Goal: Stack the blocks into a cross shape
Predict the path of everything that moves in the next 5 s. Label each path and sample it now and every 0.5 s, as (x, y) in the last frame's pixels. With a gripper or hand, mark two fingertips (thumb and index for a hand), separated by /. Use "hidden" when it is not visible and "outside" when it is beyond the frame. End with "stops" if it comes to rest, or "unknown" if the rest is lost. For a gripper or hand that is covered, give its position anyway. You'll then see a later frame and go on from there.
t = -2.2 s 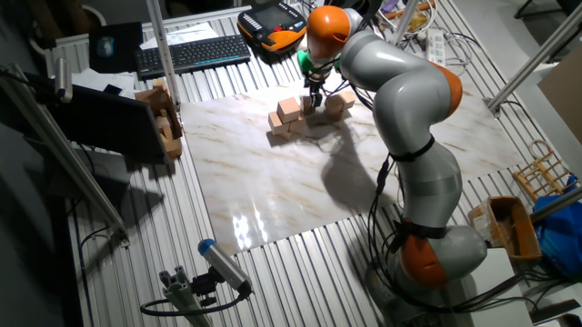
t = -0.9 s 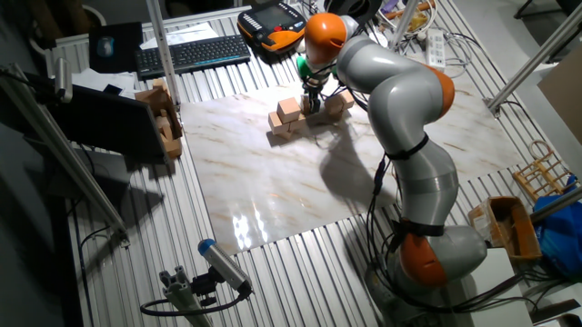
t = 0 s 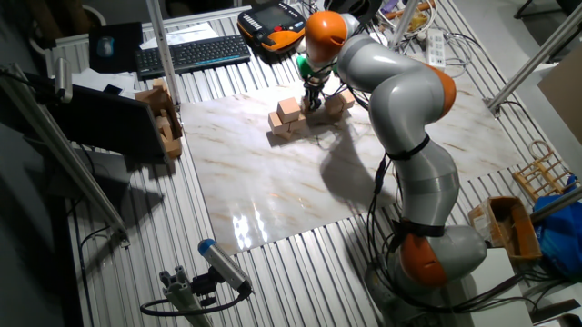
wooden block: (308, 104) (309, 97) (320, 92) (330, 86) (336, 89) (340, 91) stops
gripper: (307, 98)/(310, 108) (308, 92)/(312, 102) (317, 83)/(322, 93) (327, 82)/(333, 92) (337, 84)/(343, 94) (339, 87)/(345, 97) stops

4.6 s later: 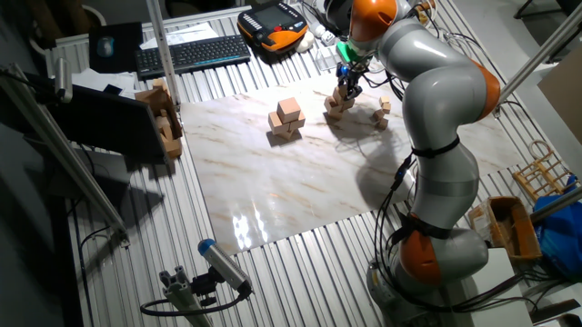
gripper: (339, 90)/(345, 100) (339, 89)/(344, 99) (339, 90)/(344, 99) (339, 90)/(344, 100) (339, 90)/(344, 100) (338, 89)/(345, 101) (337, 83)/(347, 101) (335, 74)/(347, 91) (335, 77)/(344, 87) (340, 80)/(344, 83) (341, 81)/(341, 81)

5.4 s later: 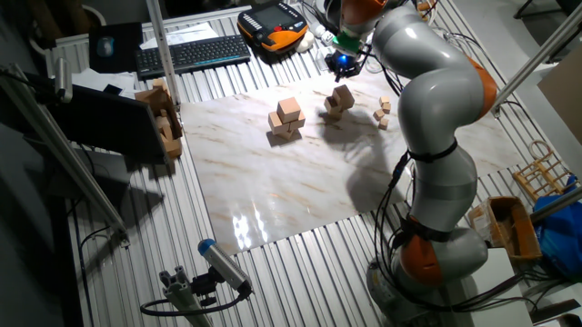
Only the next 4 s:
human hand: outside outside outside (207, 6)/(210, 11) (207, 6)/(211, 11) (207, 6)/(211, 11) outside (230, 30)/(231, 41) (231, 32)/(231, 44)
gripper: (337, 81)/(337, 81) (336, 81)/(336, 81) (336, 81)/(336, 81) (336, 81)/(336, 81) (338, 87)/(338, 87) (346, 100)/(346, 100) (353, 111)/(353, 111) stops

